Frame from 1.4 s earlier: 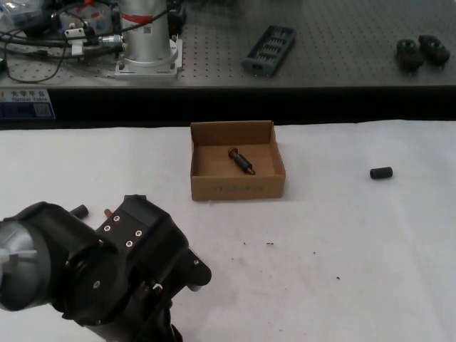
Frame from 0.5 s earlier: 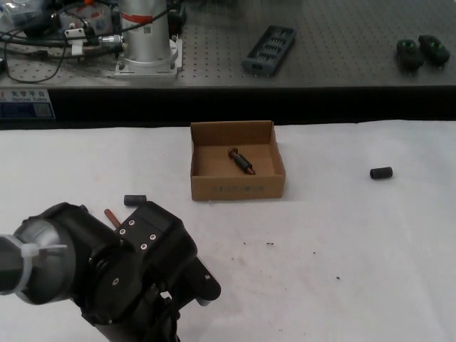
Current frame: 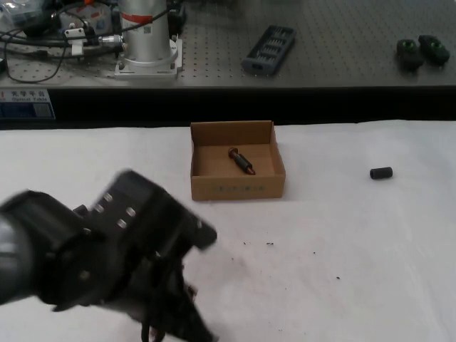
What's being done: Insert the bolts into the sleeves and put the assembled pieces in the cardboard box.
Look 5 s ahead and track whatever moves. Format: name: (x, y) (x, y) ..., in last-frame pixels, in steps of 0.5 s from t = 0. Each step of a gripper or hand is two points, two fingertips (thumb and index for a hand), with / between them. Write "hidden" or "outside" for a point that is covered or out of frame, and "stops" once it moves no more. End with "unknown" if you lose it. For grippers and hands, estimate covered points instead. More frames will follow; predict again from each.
copper flange bolt: (175, 311) (158, 277) (141, 244) (115, 221) (148, 239) (173, 254) (186, 266) (198, 278) (210, 291) (221, 303) (226, 302)
black sleeve: hidden hidden hidden (326, 255) (277, 281) (246, 301) (242, 312) (239, 323) (232, 336) stops
left gripper: (212, 338)/(205, 341) (183, 288)/(182, 296) (153, 238)/(159, 249) (120, 209)/(130, 221) (153, 227)/(163, 240) (178, 242)/(187, 257) (190, 253)/(199, 269) (202, 264)/(211, 281) (213, 275)/(222, 294) (224, 286)/(232, 306) (229, 285)/(237, 304)
right gripper: outside outside outside (322, 257)/(314, 279) (274, 281)/(269, 303) (245, 299)/(241, 321) (242, 310)/(239, 329) (238, 320)/(238, 337) (232, 333)/(232, 341) stops

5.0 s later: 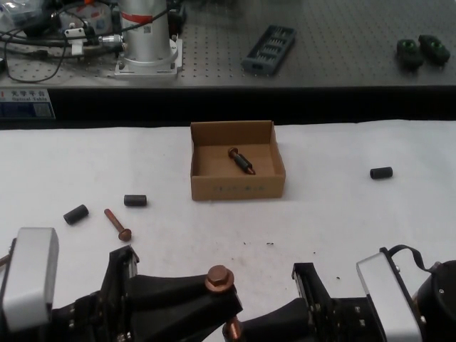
copper flange bolt: (226, 302) (225, 305) (225, 308) (226, 312) (231, 322) (231, 327) (231, 332) (235, 339) (236, 338) (257, 327) (259, 272)
black sleeve: (234, 334) (233, 335) (233, 336) (233, 337) (235, 338) (235, 338) (234, 338) hidden (236, 338) (255, 322) (257, 265)
left gripper: (229, 285)/(237, 304) (229, 288)/(237, 308) (229, 291)/(236, 311) (230, 295)/(237, 316) (234, 306)/(240, 326) (234, 310)/(240, 330) (227, 291)/(240, 332) (216, 277)/(231, 325) (171, 245)/(184, 265) (133, 221)/(141, 230) (131, 234)/(136, 242)
right gripper: (234, 331)/(234, 341) (234, 332)/(234, 341) (234, 333)/(234, 341) (235, 334)/(235, 341) (237, 335)/(236, 341) (237, 337)/(236, 341) (237, 337)/(236, 341) (237, 334)/(236, 341) (238, 330)/(236, 341) (254, 312)/(248, 335) (255, 261)/(247, 283)

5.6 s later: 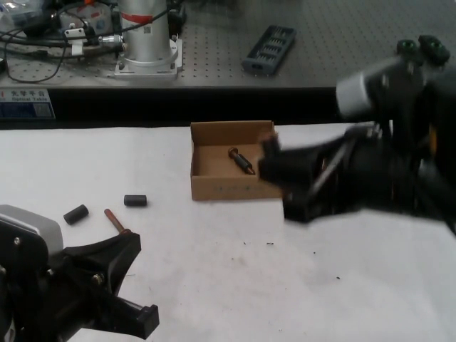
copper flange bolt: (277, 165) (271, 112) (266, 97) (257, 126) (256, 156) (264, 162) stops
black sleeve: (274, 155) (266, 103) (264, 90) (255, 120) (254, 151) (260, 159) stops
right gripper: (269, 156)/(261, 170) (261, 108)/(252, 123) (253, 88)/(243, 97) (241, 114)/(232, 121) (240, 138)/(230, 147) (245, 135)/(231, 149) (228, 95)/(212, 112) (247, 62)/(251, 83) (313, 88)/(301, 104) (362, 172)/(354, 180) (412, 172)/(405, 178)

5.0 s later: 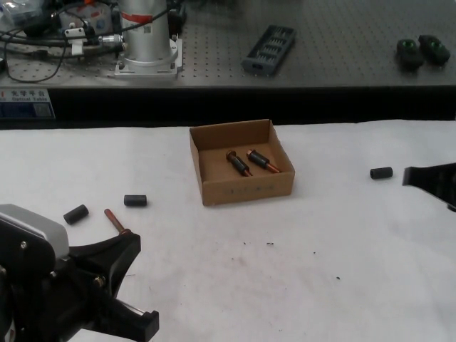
copper flange bolt: hidden hidden hidden hidden hidden hidden hidden (405, 176) (381, 216) (392, 233) (396, 231)
left gripper: (133, 237)/(137, 246) (133, 237)/(137, 246) (133, 237)/(137, 246) (133, 237)/(138, 246) (133, 237)/(138, 246) (133, 237)/(138, 246) (133, 237)/(138, 246) (127, 234)/(131, 243) (123, 237)/(127, 247) (129, 203)/(133, 213) (120, 188)/(118, 193)
right gripper: (412, 172)/(405, 178) (443, 184)/(437, 192) outside outside outside outside outside (407, 157)/(401, 165) (381, 197)/(376, 206) (398, 215)/(389, 227) (404, 214)/(393, 227)

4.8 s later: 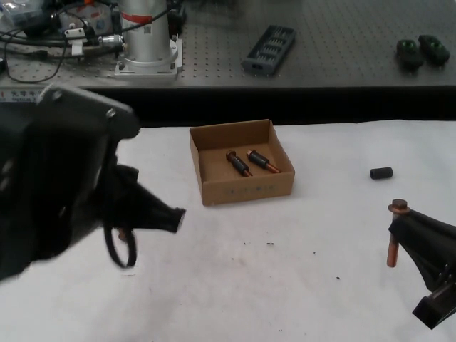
copper flange bolt: (396, 232) (396, 230) (397, 229) (398, 227) (399, 225) stops
black sleeve: hidden (76, 214) (76, 214) (76, 214) (76, 214) (76, 214) (76, 219) (78, 220) (81, 217) (83, 217) (116, 181)
left gripper: (130, 172)/(133, 182) (105, 212)/(96, 209) (53, 222)/(48, 217) (67, 216)/(49, 208) (82, 210)/(50, 200) (89, 210)/(51, 200) (91, 222)/(53, 213) (92, 228)/(57, 220) (95, 225)/(69, 221) (99, 222)/(74, 222) (129, 181)/(116, 187)
right gripper: (403, 214)/(393, 227) (404, 213)/(393, 226) (405, 212)/(394, 224) (406, 210)/(395, 223) (407, 209)/(396, 221) stops

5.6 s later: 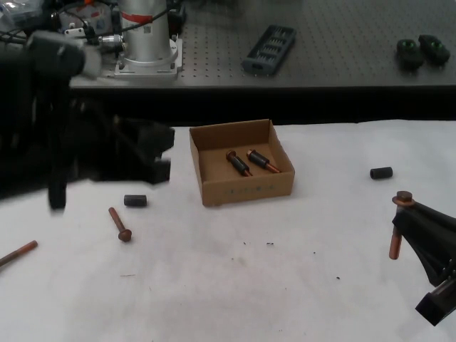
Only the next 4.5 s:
copper flange bolt: (400, 223) (377, 239) (343, 228) (307, 222) (285, 230) (275, 239) (266, 248) (260, 254) (257, 243) (244, 258)
black sleeve: (155, 138) (147, 209) (149, 255) (192, 279) (226, 299) (235, 307) (245, 315) (250, 319) (250, 319) (257, 330)
left gripper: (166, 133)/(167, 145) (150, 199)/(158, 215) (145, 242)/(159, 260) (187, 266)/(200, 286) (221, 287)/(233, 308) (232, 294)/(243, 316) (242, 302)/(252, 325) (248, 306)/(258, 330) (248, 306)/(258, 330) (256, 316)/(265, 340)
right gripper: (408, 207)/(396, 219) (386, 221)/(377, 237) (353, 207)/(345, 225) (314, 201)/(306, 219) (288, 209)/(282, 228) (279, 219)/(273, 237) (270, 230)/(265, 247) (264, 236)/(259, 252) (261, 225)/(256, 244) (249, 239)/(244, 259)
human hand: outside outside outside outside outside outside outside (7, 18)/(43, 52) outside (1, 208)/(14, 221)

